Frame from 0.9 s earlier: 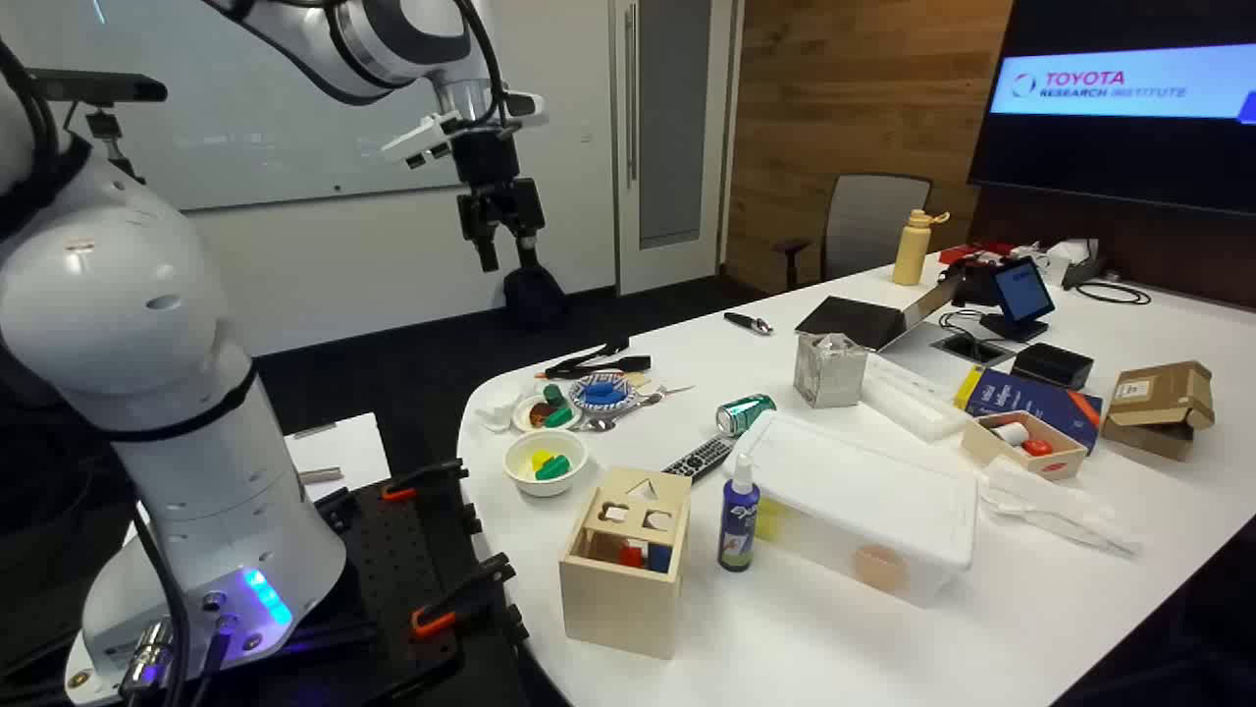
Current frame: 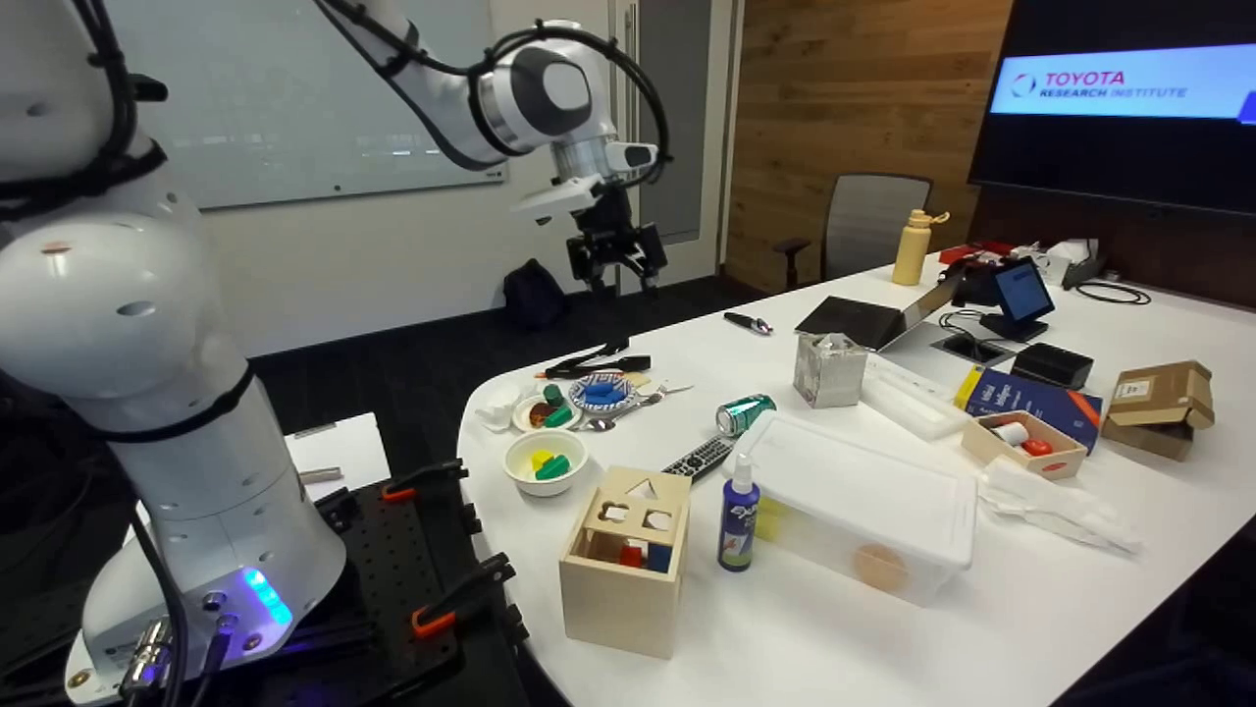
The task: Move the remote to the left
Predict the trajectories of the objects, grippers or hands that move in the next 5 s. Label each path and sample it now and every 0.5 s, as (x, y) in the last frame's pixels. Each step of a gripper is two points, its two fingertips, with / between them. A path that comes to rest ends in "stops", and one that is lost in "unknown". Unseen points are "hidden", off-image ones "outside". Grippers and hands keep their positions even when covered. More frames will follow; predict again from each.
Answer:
gripper: (652, 303)/(605, 306) (690, 374)/(654, 367) (691, 422)/(683, 420) (699, 439)/(698, 439) (694, 448)/(693, 448) (693, 455)/(693, 455) (693, 464)/(693, 464) (691, 463)/(691, 463) (687, 461)/(687, 460) (686, 450)/(686, 450) (714, 405)/(694, 399)

